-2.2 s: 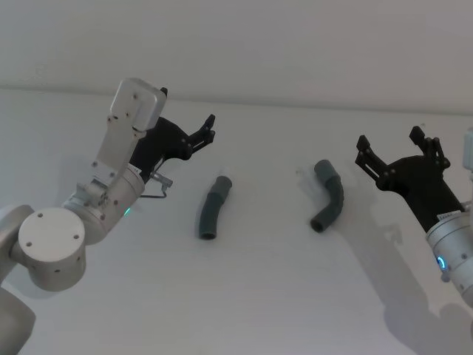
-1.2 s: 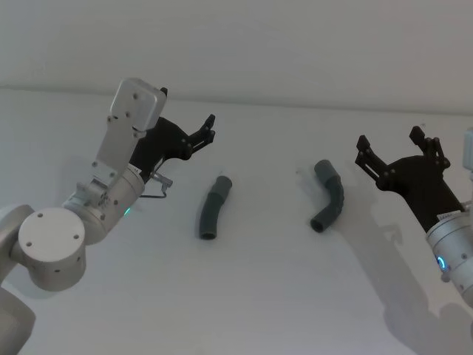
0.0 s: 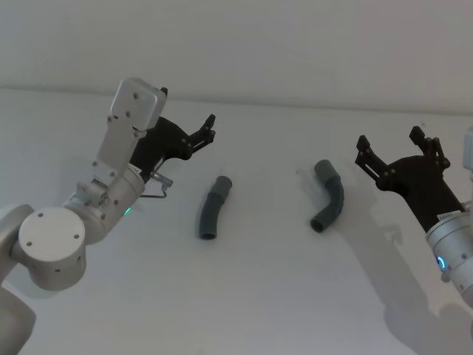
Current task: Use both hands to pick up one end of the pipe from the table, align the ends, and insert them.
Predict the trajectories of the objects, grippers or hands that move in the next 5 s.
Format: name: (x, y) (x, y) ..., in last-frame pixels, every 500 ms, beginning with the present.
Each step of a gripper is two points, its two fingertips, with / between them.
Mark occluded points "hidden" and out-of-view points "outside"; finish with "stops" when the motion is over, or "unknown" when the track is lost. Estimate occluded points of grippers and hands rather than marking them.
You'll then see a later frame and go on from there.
bent gray pipe: (330, 195) (330, 195) (330, 195) (330, 195) (330, 195) (330, 195) (330, 194) (329, 192) (328, 189) (327, 187) (326, 185)
robot's left gripper: (167, 91)/(212, 119) (176, 86)/(221, 113) (181, 97)/(226, 122) (185, 109)/(231, 135) (195, 119)/(242, 143) (200, 136)/(246, 157) (198, 153)/(244, 174) (192, 163)/(237, 183) (191, 172)/(236, 190) (189, 172)/(233, 190) (190, 175)/(231, 191)
robot's right gripper: (361, 138)/(413, 127) (341, 140)/(390, 125) (315, 158)/(358, 139) (307, 178)/(347, 158) (306, 187)/(343, 166) (309, 190)/(346, 169) (308, 189)/(345, 169) (307, 186)/(344, 166) (307, 185)/(343, 165) stops

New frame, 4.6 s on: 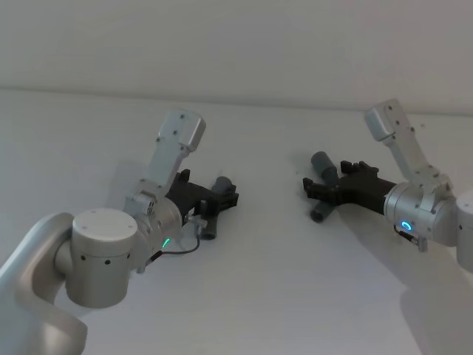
gray pipe with white connector: (214, 205) (211, 204) (206, 203) (201, 202) (201, 202) (200, 188) (204, 164) (211, 139) (225, 128) (242, 121) (256, 116)
bent gray pipe: (327, 186) (326, 185) (325, 183) (324, 180) (324, 180) (332, 175) (350, 159) (364, 147) (370, 149) (374, 155) (377, 156)
robot's left gripper: (189, 173)/(232, 190) (191, 176)/(229, 191) (200, 180)/(220, 187) (202, 181)/(218, 187) (202, 181)/(218, 187) (203, 167)/(219, 176) (208, 139)/(223, 151) (222, 111)/(233, 128) (245, 95)/(251, 116) (269, 96)/(268, 116) (287, 106)/(280, 124)
robot's right gripper: (305, 183)/(341, 164) (305, 182)/(340, 164) (311, 178)/(332, 168) (317, 176)/(328, 170) (318, 176)/(328, 171) (324, 169)/(333, 164) (340, 150)/(349, 144) (354, 137)/(362, 129) (360, 138)/(367, 128) (363, 152)/(367, 141) (363, 161)/(367, 151)

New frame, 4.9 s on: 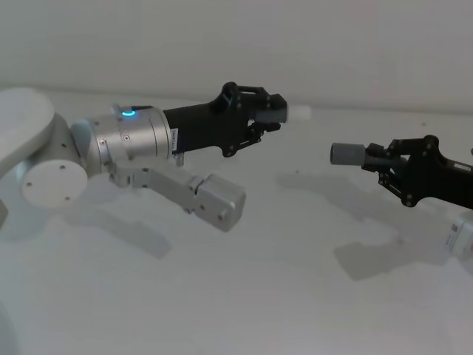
gray pipe with white connector: (255, 115) (258, 118) (260, 118) (258, 107) (256, 99) (256, 97) (255, 96) (254, 94) (252, 93) (250, 94) (248, 94)
bent gray pipe: (377, 159) (376, 143) (375, 129) (374, 128) (370, 128) (361, 131) (353, 132) (354, 126) (353, 122) (351, 121) (349, 120)
robot's left gripper: (284, 104)/(279, 122) (294, 119)/(284, 133) (293, 120)/(283, 132) (290, 101)/(281, 115) (289, 96)/(280, 111) stops
robot's right gripper: (363, 162)/(366, 151) (363, 145)/(367, 134) (362, 125)/(368, 114) (361, 124)/(367, 113) (357, 124)/(363, 113) (346, 131)/(352, 119) (339, 131)/(344, 119) (341, 120)/(347, 108) (339, 119)/(345, 107) (336, 118)/(342, 106) (335, 118)/(341, 106)

